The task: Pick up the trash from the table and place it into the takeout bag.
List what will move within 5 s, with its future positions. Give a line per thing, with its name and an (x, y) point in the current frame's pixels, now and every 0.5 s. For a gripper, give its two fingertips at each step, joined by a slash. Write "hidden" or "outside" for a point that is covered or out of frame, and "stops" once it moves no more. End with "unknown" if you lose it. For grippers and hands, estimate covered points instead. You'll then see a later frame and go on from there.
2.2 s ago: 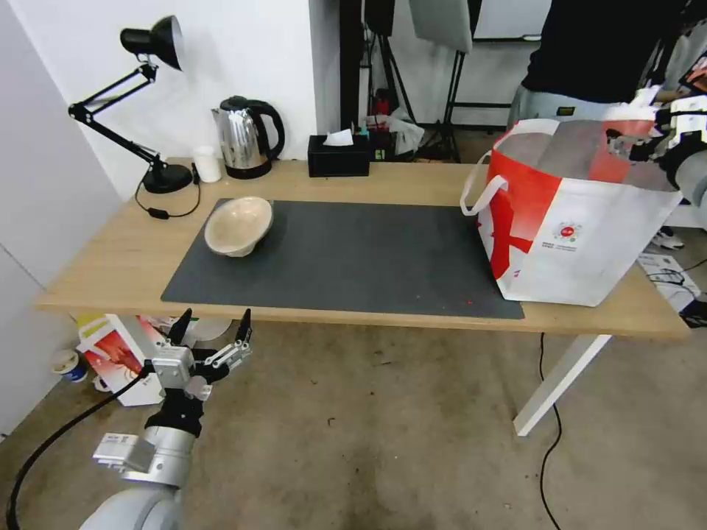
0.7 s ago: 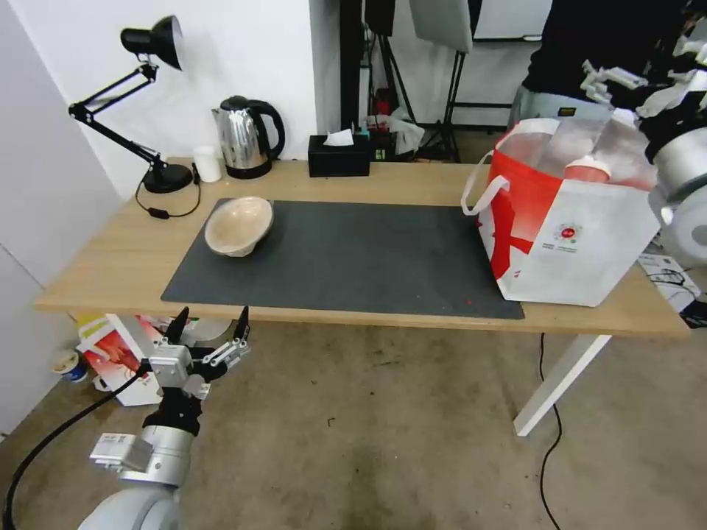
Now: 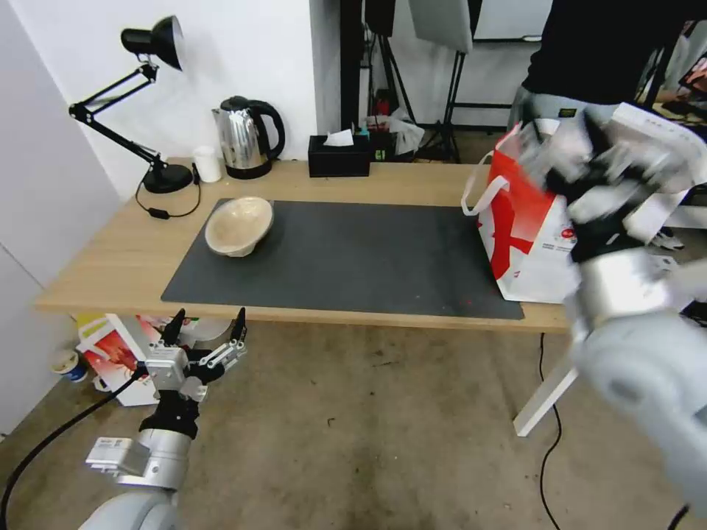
robot's left gripper: (186, 312)/(243, 311) (185, 313)/(242, 311) (187, 314)/(243, 312) (186, 315)/(243, 313) (185, 314)/(242, 313) (185, 314)/(242, 312) (184, 314)/(241, 313) (184, 314)/(241, 312) (174, 310)/(233, 308) (163, 287)/(212, 271) (182, 278)/(213, 247)
robot's right gripper: (581, 112)/(523, 104) (505, 227)/(445, 228) (527, 286)/(461, 283) (568, 318)/(496, 306) (566, 327)/(495, 317) (554, 331)/(485, 324) (545, 334)/(478, 328) stops

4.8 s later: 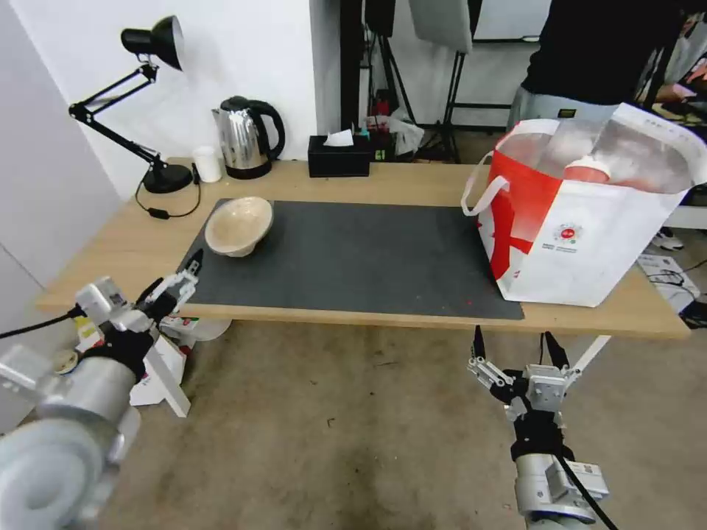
robot's left gripper: (162, 282)/(201, 256) (196, 272)/(218, 236) (195, 270)/(212, 230) (190, 274)/(209, 236) (188, 267)/(208, 229) (194, 266)/(215, 230) (211, 256)/(232, 222) (224, 251)/(245, 218) (226, 249)/(243, 222) (226, 240)/(232, 231) (228, 237)/(228, 237)

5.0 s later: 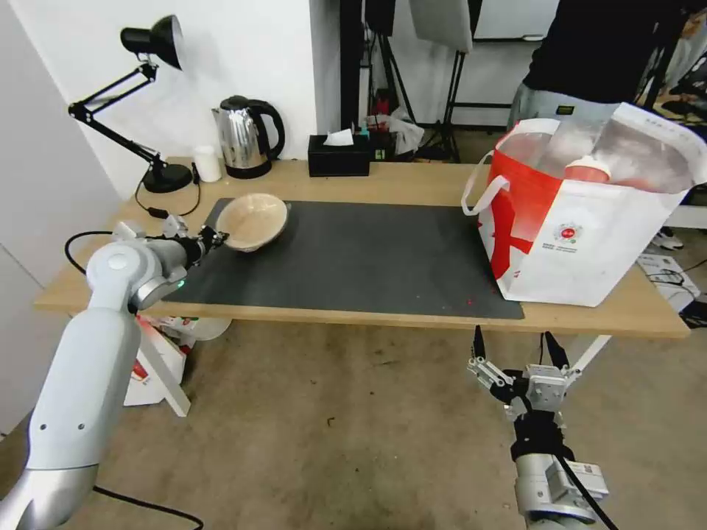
beige paper bowl: (252, 222) (282, 151) (313, 80) (371, 47) (448, 40) (503, 46) (525, 73) (548, 101) (550, 127) hidden hidden
robot's left gripper: (228, 237)/(228, 237) (221, 197)/(221, 196) (252, 98)/(252, 98) (353, 49)/(354, 49) (423, 38)/(423, 38) (472, 60)/(473, 60) (490, 87)/(490, 87) (505, 109)/(505, 109) (505, 128)/(505, 128) (499, 140)/(499, 140) (497, 135)/(512, 136)

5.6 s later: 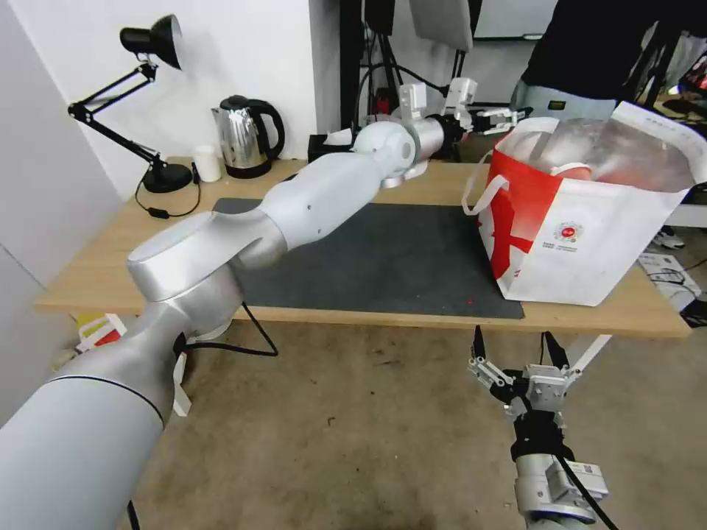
robot's left gripper: (486, 112)/(530, 110) (423, 34)/(468, 21) (275, 50)/(319, 50) (164, 136)/(220, 145) (149, 212)/(209, 213) (180, 267)/(236, 264) (195, 299)/(251, 298) (193, 320)/(249, 322) (195, 333)/(249, 333) (197, 330)/(251, 330) (195, 324)/(249, 324)

